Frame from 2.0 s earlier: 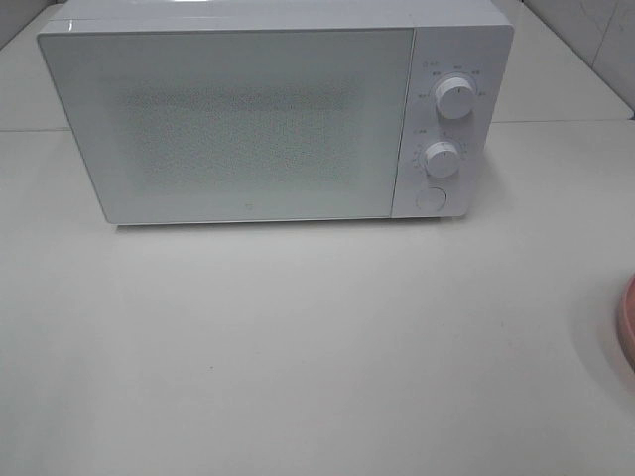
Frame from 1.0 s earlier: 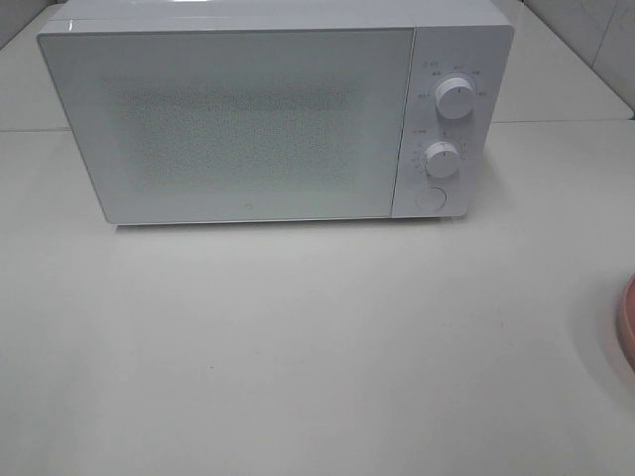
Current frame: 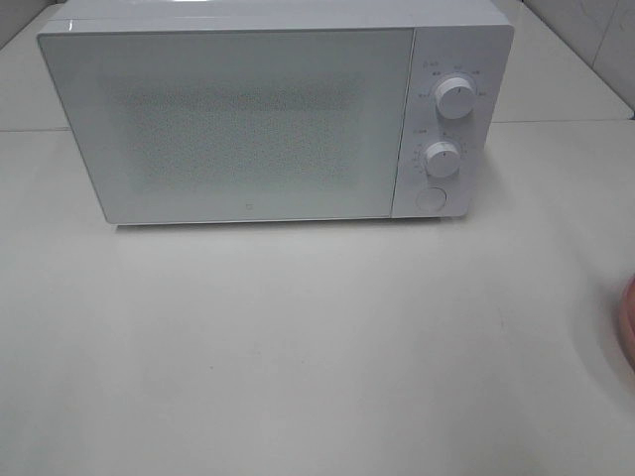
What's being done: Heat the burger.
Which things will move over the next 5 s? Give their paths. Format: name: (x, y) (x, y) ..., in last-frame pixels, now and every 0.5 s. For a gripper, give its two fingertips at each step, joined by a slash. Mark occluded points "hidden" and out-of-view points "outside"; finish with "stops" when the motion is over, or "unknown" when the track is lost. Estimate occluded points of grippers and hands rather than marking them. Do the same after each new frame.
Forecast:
black robot gripper: outside (591, 106)/(599, 118) (554, 141)/(563, 164) (521, 159)/(527, 179) (488, 177)/(492, 194) (475, 185)/(477, 197) (492, 176)/(494, 185) (492, 188)/(494, 196) (478, 213)/(480, 221) (466, 216)/(468, 224) (458, 208)/(460, 215)

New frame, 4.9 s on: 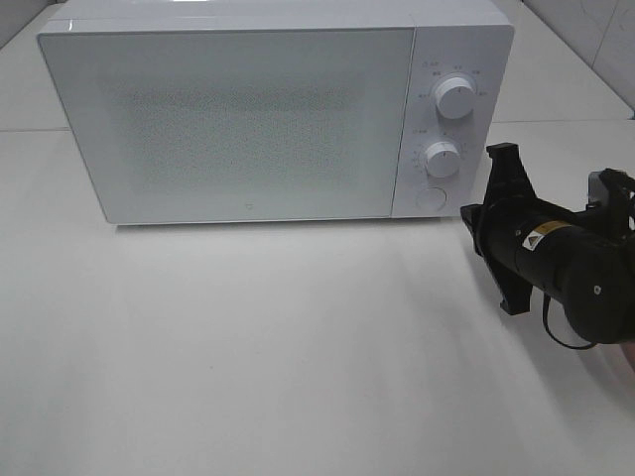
white microwave door: (238, 127) (238, 127) (238, 127) (238, 127) (216, 171) (178, 208) (160, 222) stops
black robot gripper: (461, 208)/(463, 215) (444, 206)/(446, 213) (429, 201)/(430, 208) (425, 196)/(426, 203) (422, 195)/(423, 202) (421, 194)/(422, 201) (428, 188)/(429, 195) (444, 179)/(445, 186) (460, 167)/(461, 174) (466, 153)/(466, 160) (464, 157)/(461, 165)

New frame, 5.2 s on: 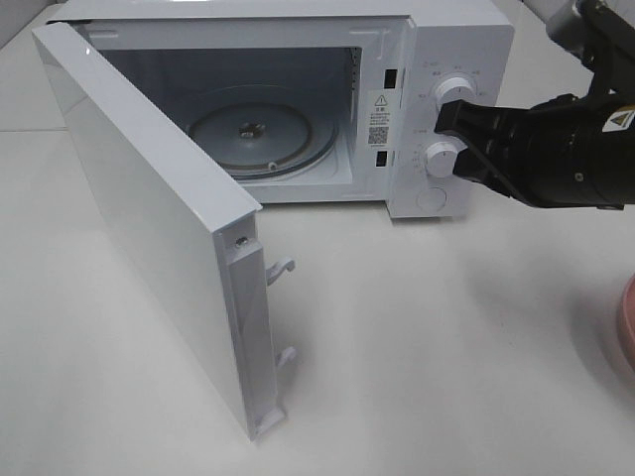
black robot gripper: (458, 162)/(454, 172) (443, 202)/(443, 213) (466, 290)/(516, 293) (564, 301)/(606, 296) (601, 302)/(633, 297) (598, 317)/(633, 307) (587, 331)/(633, 314) (577, 344)/(633, 321) (606, 343)/(628, 329) (619, 340)/(632, 329) (623, 346)/(633, 334)

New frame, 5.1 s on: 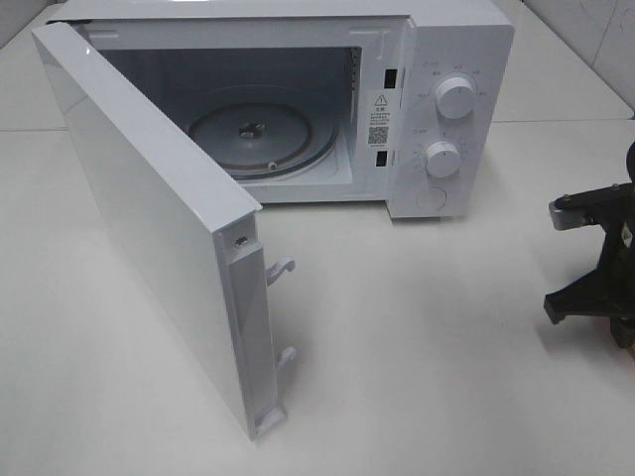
pink plate: (633, 322) (633, 322) (633, 322) hidden hidden hidden (633, 288) (611, 295) (578, 298) (529, 278) (470, 259)
black robot gripper: (623, 347)/(633, 335) (619, 349)/(631, 337) (625, 338)/(633, 325) (633, 321)/(633, 308) (633, 325)/(633, 311) (629, 331)/(633, 316) (604, 336)/(611, 321) (574, 343)/(580, 327) (546, 347)/(550, 331) (518, 333)/(522, 317) (480, 315)/(483, 299)

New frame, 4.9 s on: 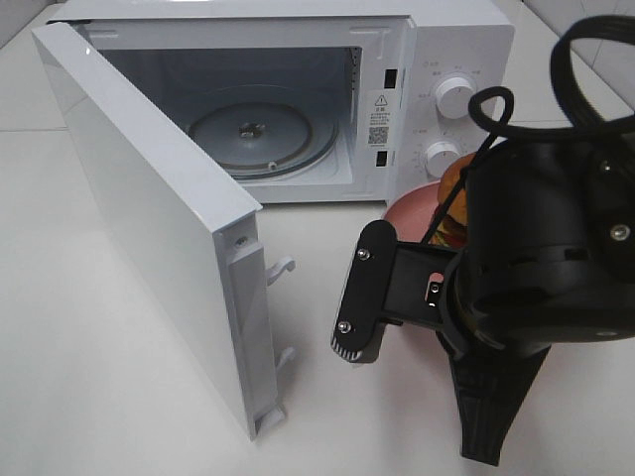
pink plate: (480, 260) (429, 255) (353, 252) (334, 228) (329, 204) (318, 193) (315, 194) (310, 189) (305, 184) (299, 181) (282, 179)
burger: (490, 216) (438, 217) (359, 221) (329, 193) (332, 169) (323, 156) (320, 158) (315, 152) (310, 147) (304, 143) (284, 142)
black robot gripper: (486, 317)/(489, 301) (454, 307)/(456, 292) (395, 296)/(397, 280) (385, 266)/(385, 250) (385, 240)/(385, 225) (377, 227)/(377, 212) (375, 228)/(375, 213) (371, 222)/(371, 207) (367, 216)/(367, 202) (361, 213)/(361, 198) (341, 208)/(341, 194)

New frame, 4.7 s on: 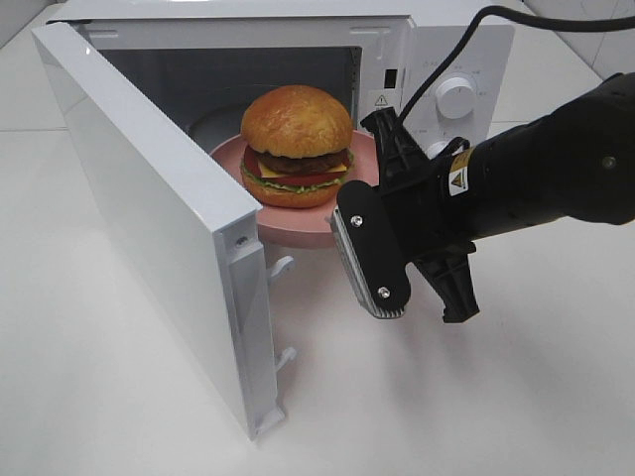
pink plate: (292, 184) (275, 175) (262, 171) (249, 166) (240, 157) (237, 152) (235, 144) (237, 131) (242, 129) stops
burger: (297, 147) (276, 139) (261, 139) (247, 138) (237, 132) (234, 125) (232, 116) (236, 104) (241, 102) stops
black robot gripper: (354, 215)/(354, 200) (332, 203)/(332, 189) (314, 198)/(314, 184) (296, 191)/(296, 179) (283, 181)/(283, 169) (277, 174)/(277, 162) (271, 165)/(271, 153) (269, 154)/(269, 143) (275, 155)/(275, 142) (277, 159)/(274, 135) (280, 155)/(274, 124)

